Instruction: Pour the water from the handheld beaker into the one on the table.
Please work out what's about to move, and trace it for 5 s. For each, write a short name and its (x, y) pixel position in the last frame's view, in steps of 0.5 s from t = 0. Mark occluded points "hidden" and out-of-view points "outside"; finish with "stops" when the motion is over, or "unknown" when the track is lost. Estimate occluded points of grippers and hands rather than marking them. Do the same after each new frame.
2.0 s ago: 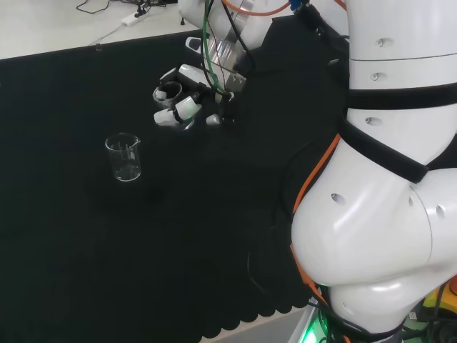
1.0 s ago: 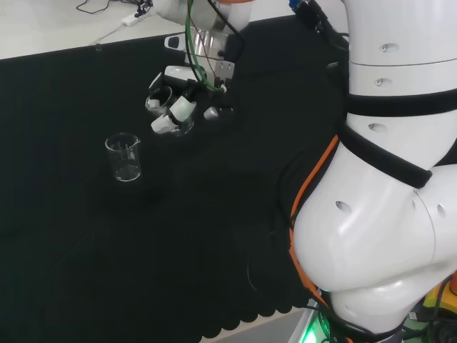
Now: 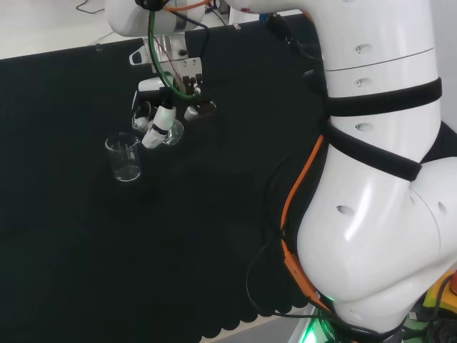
clear glass beaker: (157, 124) (157, 123) (156, 122) (154, 122) (152, 122) (150, 123) (149, 122) (147, 122) stops

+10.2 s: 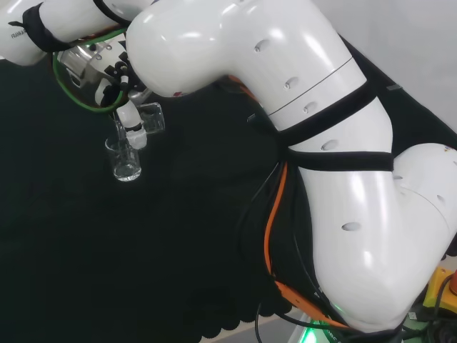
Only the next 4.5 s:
clear glass beaker: (139, 120) (139, 121) (137, 121) (136, 121) (137, 122) (139, 120) (141, 116) (143, 112) (141, 106) (143, 103)
robot's hand: (137, 137) (135, 135) (137, 137) (135, 137) (135, 136) (135, 136) (141, 134) (141, 130) (135, 124) (134, 120)

